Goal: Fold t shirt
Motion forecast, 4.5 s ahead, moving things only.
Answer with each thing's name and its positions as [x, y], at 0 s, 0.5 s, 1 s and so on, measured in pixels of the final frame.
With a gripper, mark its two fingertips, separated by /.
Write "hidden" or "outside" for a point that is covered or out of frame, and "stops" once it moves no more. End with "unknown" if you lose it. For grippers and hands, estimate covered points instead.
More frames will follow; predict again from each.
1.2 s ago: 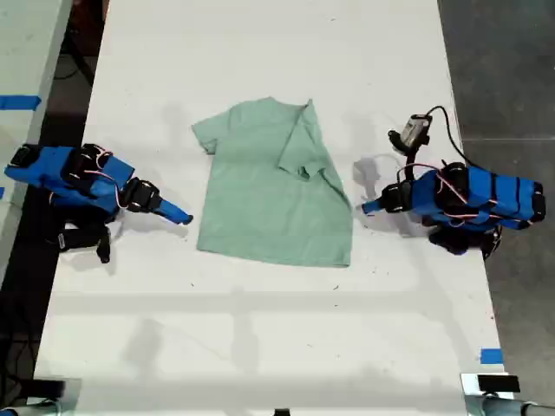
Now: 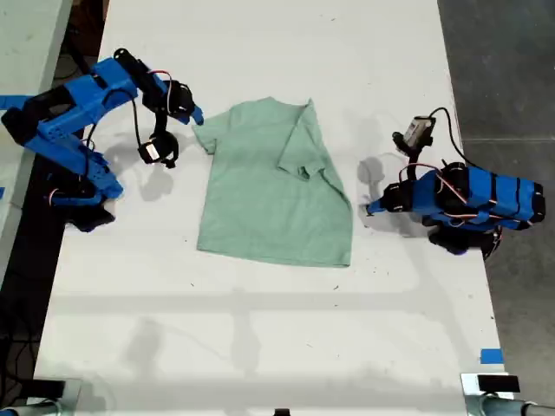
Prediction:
robot's left gripper: [193, 117]/[199, 118] [201, 124]/[210, 126] [201, 130]/[203, 131] [207, 116]/[208, 116] [256, 148]/[262, 149] [238, 100]/[239, 100] [183, 137]/[183, 137] [196, 178]/[196, 178] stops

